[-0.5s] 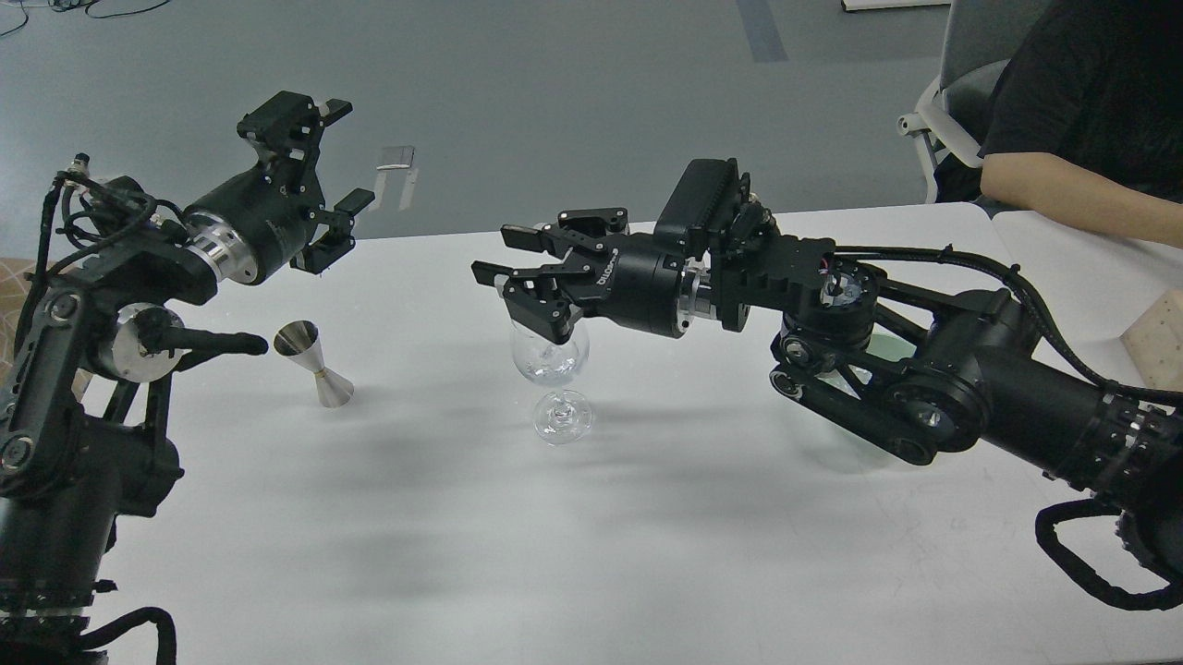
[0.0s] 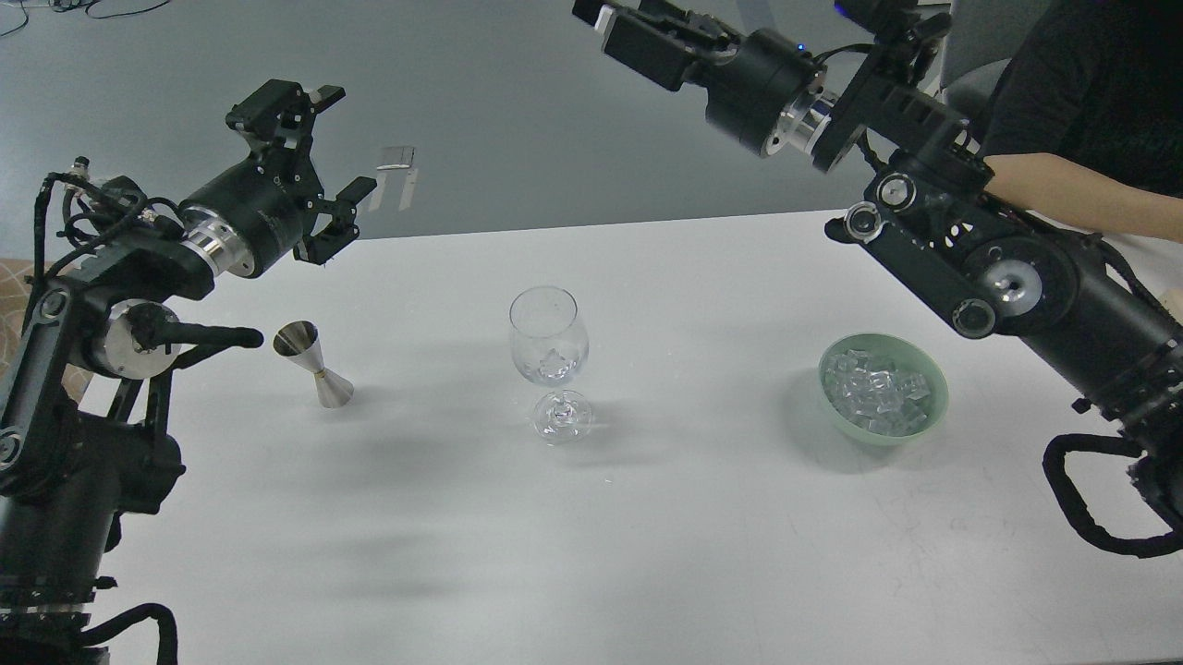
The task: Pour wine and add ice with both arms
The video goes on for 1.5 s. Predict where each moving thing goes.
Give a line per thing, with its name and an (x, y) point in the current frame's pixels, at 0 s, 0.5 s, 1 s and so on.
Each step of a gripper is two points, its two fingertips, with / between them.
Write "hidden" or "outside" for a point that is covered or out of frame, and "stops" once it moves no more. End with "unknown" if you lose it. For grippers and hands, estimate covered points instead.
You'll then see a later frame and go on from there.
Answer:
robot's left gripper: (338, 93)/(368, 176) (301, 24)/(359, 111) (340, 28)/(395, 108) (352, 26)/(408, 105)
robot's right gripper: (570, 25)/(629, 24) outside outside outside

